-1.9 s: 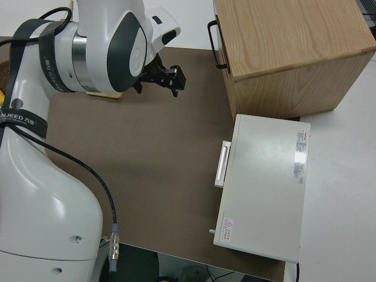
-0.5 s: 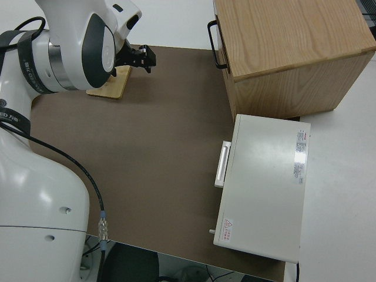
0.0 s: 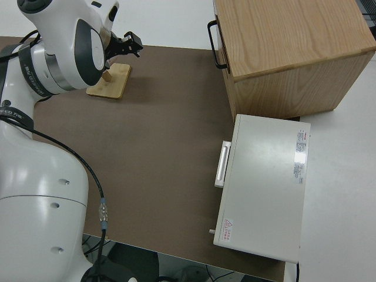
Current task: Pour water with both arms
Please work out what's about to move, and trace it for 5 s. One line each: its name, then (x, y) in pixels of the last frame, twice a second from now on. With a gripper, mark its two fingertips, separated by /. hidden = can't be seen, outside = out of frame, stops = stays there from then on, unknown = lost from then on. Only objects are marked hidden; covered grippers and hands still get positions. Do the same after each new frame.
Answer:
right gripper: (107, 68)/(139, 57) (103, 63)/(132, 51) (99, 58)/(124, 45) (96, 54)/(118, 41) (95, 57)/(116, 44) (94, 59)/(113, 47) (95, 61)/(112, 50) (95, 62)/(111, 53) (98, 61)/(111, 55) (101, 60)/(111, 55) (103, 60)/(112, 55)

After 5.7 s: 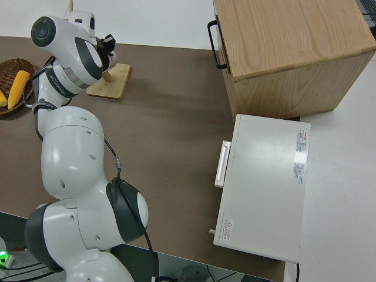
pink mug: (106, 58) (106, 58) (107, 58) (108, 58) (112, 55) (115, 52) (122, 51) (137, 55) (134, 62) (103, 74) (73, 86)
right gripper: (107, 59)/(112, 55) (108, 59)/(113, 55) (109, 59)/(114, 56) (110, 58)/(115, 55) (114, 54)/(119, 51) (118, 49)/(123, 47) (125, 47)/(130, 45) (142, 50)/(147, 49) (139, 58)/(145, 58) (109, 74)/(114, 75) (78, 90)/(83, 91)

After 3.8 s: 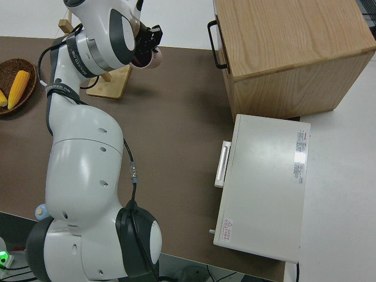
pink mug: (146, 57) (116, 69) (85, 81) (56, 91) (33, 97) (32, 104) (32, 111) (32, 115) (33, 117) stops
right gripper: (152, 51)/(157, 52) (121, 67)/(126, 68) (90, 83)/(95, 84) (60, 97)/(65, 98) (35, 106)/(39, 107) (35, 113)/(39, 115) (34, 121)/(39, 123) (33, 123)/(39, 126) (32, 124)/(40, 128) (31, 124)/(41, 130) (44, 119)/(58, 123)

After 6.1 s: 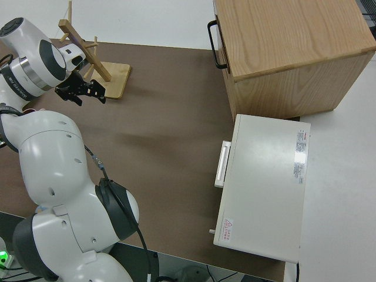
clear bottle with white top: (0, 132) (3, 133) (6, 134) (9, 134) (9, 134) (9, 134) (9, 134) (9, 133) (9, 131) (9, 126) (8, 121)
right gripper: (80, 106)/(104, 103) (125, 89)/(152, 80) (140, 85)/(170, 81) (153, 83)/(185, 84) (150, 84)/(185, 85) (145, 85)/(180, 87) stops
left gripper: outside (11, 135)/(7, 127) (14, 137)/(11, 128) (19, 139)/(15, 130) (19, 140)/(16, 130) (18, 140)/(15, 129) (18, 139)/(15, 128) (18, 138)/(16, 127) (18, 136)/(16, 126) (18, 132)/(16, 123) (17, 125)/(16, 122)

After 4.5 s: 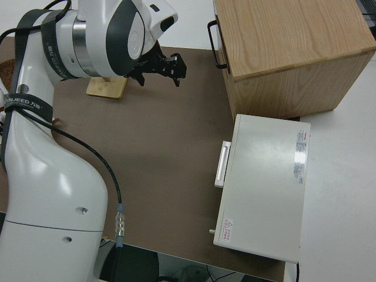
clear bottle with white top: (9, 126) (8, 121) (8, 115) (8, 112) (8, 110) (8, 110) (8, 110) (8, 111) (7, 115) (7, 124) (5, 131)
left gripper: (18, 133)/(16, 123) (17, 125)/(16, 122) (17, 117)/(16, 121) (16, 110)/(16, 119) (16, 108)/(16, 119) (16, 108)/(16, 119) (16, 108)/(16, 119) (16, 108)/(16, 119) (16, 113)/(15, 120) (15, 126)/(14, 123) (13, 136)/(11, 126)

